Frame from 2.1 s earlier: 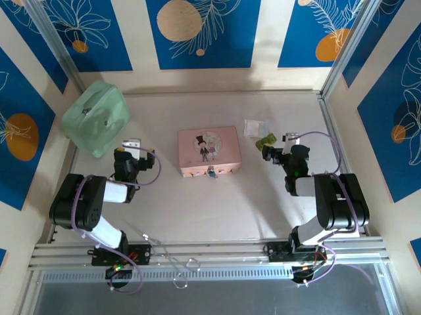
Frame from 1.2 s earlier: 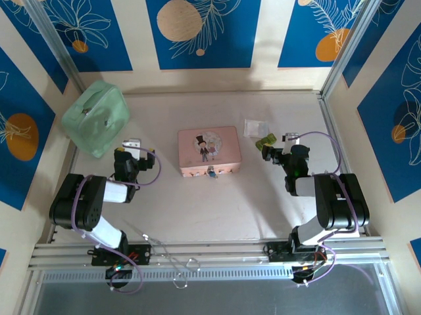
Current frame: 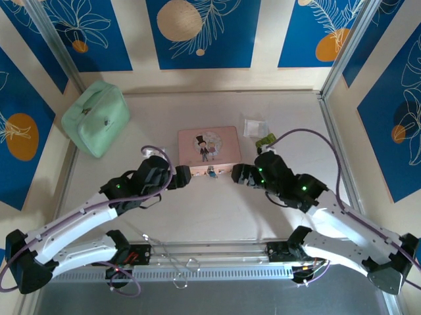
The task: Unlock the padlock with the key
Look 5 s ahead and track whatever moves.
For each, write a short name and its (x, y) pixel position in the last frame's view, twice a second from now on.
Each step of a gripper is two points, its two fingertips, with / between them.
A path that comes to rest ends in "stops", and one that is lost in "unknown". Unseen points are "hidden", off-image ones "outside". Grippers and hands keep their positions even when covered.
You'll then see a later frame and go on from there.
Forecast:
robot's left gripper: (165, 173)/(186, 170) (173, 178)/(192, 171) (167, 178)/(185, 170) (167, 181)/(184, 174) (171, 185)/(187, 179) (171, 182)/(186, 176) (172, 182)/(187, 176) (172, 180)/(188, 174) (174, 180)/(189, 174) (175, 177)/(191, 171) (176, 177)/(191, 172)
robot's right gripper: (237, 170)/(259, 172) (215, 185)/(237, 183) (211, 182)/(230, 180) (208, 181)/(226, 180) (208, 178)/(226, 177) (207, 180)/(225, 179) (209, 177)/(226, 176) (203, 182)/(221, 181) (203, 180)/(220, 179) (205, 179)/(222, 177) (203, 175)/(220, 174)

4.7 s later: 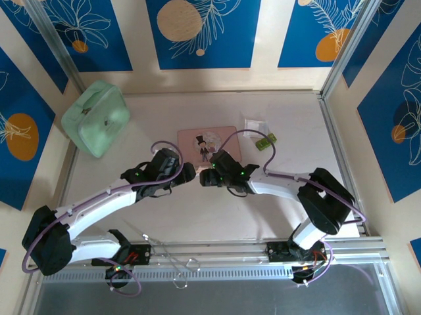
robot's left gripper: (176, 177)/(191, 171) (176, 177)/(191, 172) (175, 178)/(191, 173) (175, 178)/(190, 173) (175, 179)/(190, 174) (174, 181)/(189, 177) (174, 182)/(189, 178) (179, 185)/(190, 182) (190, 188)/(197, 185) (198, 188)/(205, 186) (201, 185)/(207, 183)
robot's right gripper: (206, 177)/(223, 176) (203, 175)/(219, 173) (202, 175)/(217, 173) (202, 174)/(213, 173) (205, 174)/(214, 173) (207, 173)/(213, 172) (208, 175)/(212, 174) stops

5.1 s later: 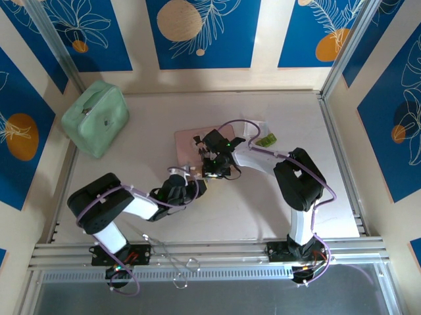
robot's right gripper: (207, 177)/(211, 177) (205, 175)/(209, 175) (202, 174)/(209, 175) (205, 177)/(220, 181) (206, 171)/(215, 175) (204, 168)/(212, 172) (201, 167)/(208, 171) stops

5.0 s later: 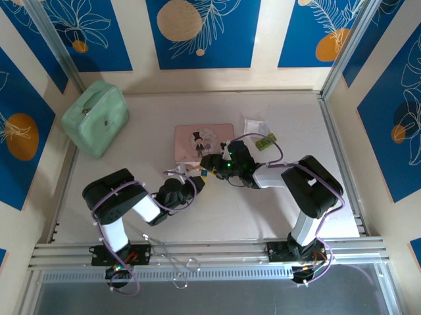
robot's right gripper: (201, 165)/(208, 170) (201, 164)/(209, 170) (202, 167)/(209, 173) (201, 167)/(208, 173) (200, 167)/(208, 173) (209, 183)/(217, 191) (216, 178)/(223, 186) (210, 170)/(216, 176) (203, 170)/(210, 175) (202, 169)/(208, 175) (201, 167)/(206, 172)

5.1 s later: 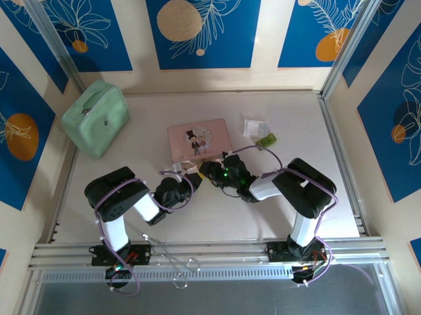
robot's left gripper: (201, 175)/(202, 175) (201, 174)/(201, 174) (201, 174)/(201, 174) (200, 175)/(200, 175) (199, 183)/(201, 183) (182, 174)/(198, 170) (190, 177)/(198, 174) (189, 174)/(196, 171) (186, 173)/(191, 171) (187, 165)/(190, 164) (183, 165)/(187, 165)
robot's right gripper: (201, 167)/(206, 172) (202, 165)/(204, 168) (202, 168)/(203, 168) (202, 168)/(203, 169) (205, 176)/(206, 176) (206, 176)/(207, 177) (205, 175)/(205, 176) (219, 177)/(228, 182) (213, 175)/(220, 176) (213, 177)/(220, 177) (205, 175)/(215, 176)

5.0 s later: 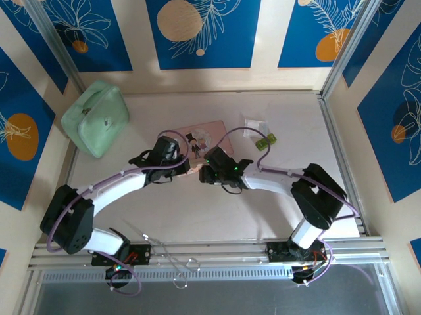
small silver key with ring: hidden hidden hidden hidden (207, 178) (207, 178) hidden hidden (199, 175) stops
robot's right gripper: (205, 175)/(215, 175) (204, 174)/(214, 173) (205, 175)/(210, 174) (211, 173)/(214, 172) (208, 175)/(217, 173) (217, 170)/(218, 170) (207, 172)/(208, 172) (200, 172)/(203, 172) (206, 173)/(215, 172) (207, 172)/(214, 172) (204, 171)/(206, 171)

